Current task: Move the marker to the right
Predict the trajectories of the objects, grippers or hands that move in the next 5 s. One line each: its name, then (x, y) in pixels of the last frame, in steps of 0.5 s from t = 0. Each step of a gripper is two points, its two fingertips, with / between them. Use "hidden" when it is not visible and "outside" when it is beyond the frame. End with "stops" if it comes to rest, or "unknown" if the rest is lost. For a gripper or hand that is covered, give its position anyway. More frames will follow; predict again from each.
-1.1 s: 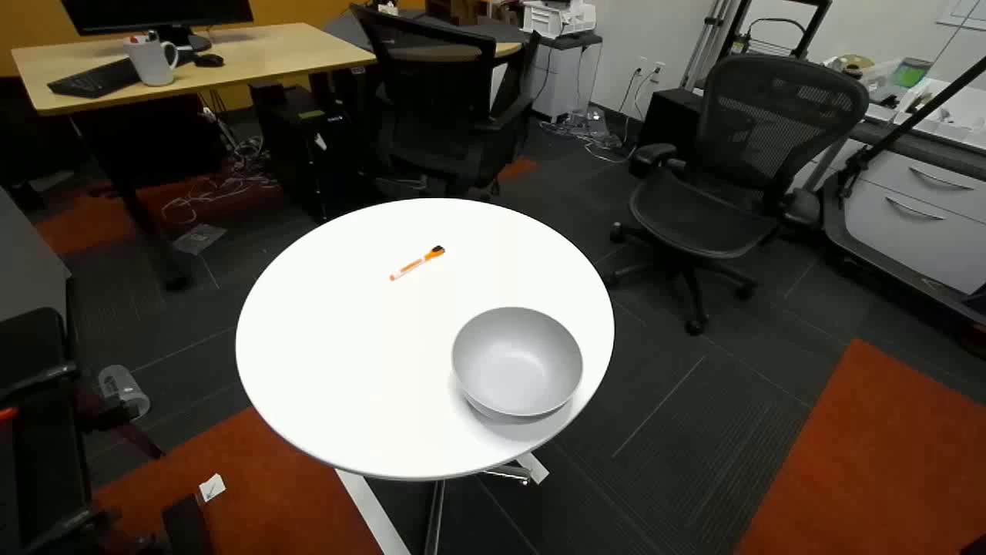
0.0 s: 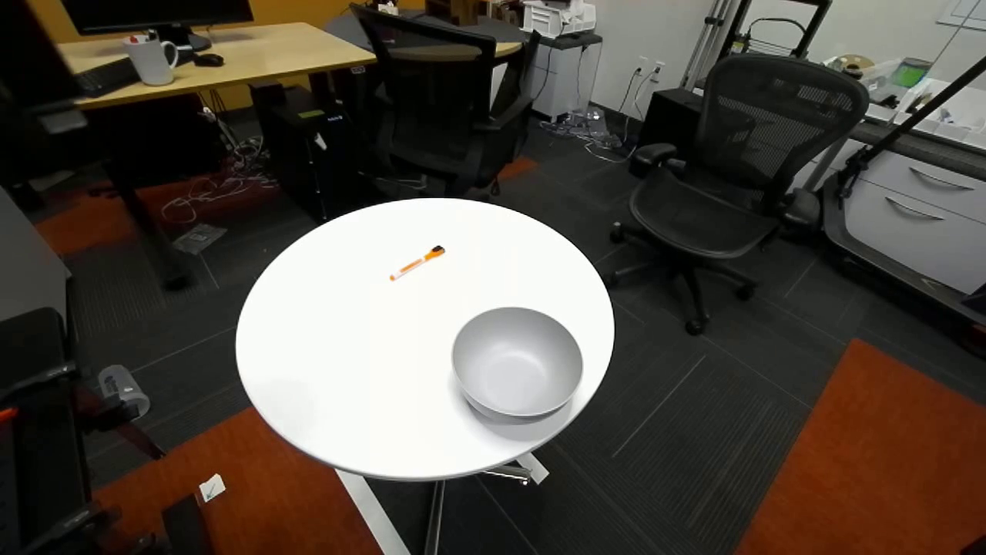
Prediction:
gripper: (95, 159)/(39, 112) (316, 112)/(263, 87) (393, 148)/(345, 126) (421, 185)/(378, 163) (431, 218)/(392, 197) (430, 234)/(395, 213) (442, 244)/(408, 223) (443, 257)/(410, 235) (442, 265)/(412, 245) (437, 259)/(425, 251) (436, 253)/(429, 248)

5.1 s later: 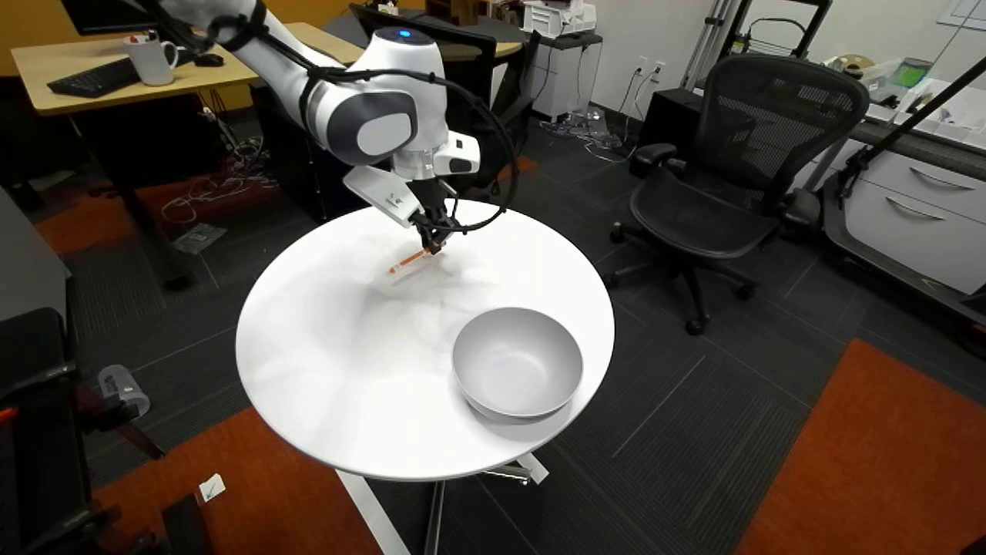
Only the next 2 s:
orange marker with black cap: (417, 256) (393, 265) (368, 302) (359, 325) (359, 334)
gripper: (436, 250)/(430, 246) (421, 254)/(415, 248) (391, 306)/(388, 298) (380, 328)/(377, 314) (368, 339)/(362, 299)

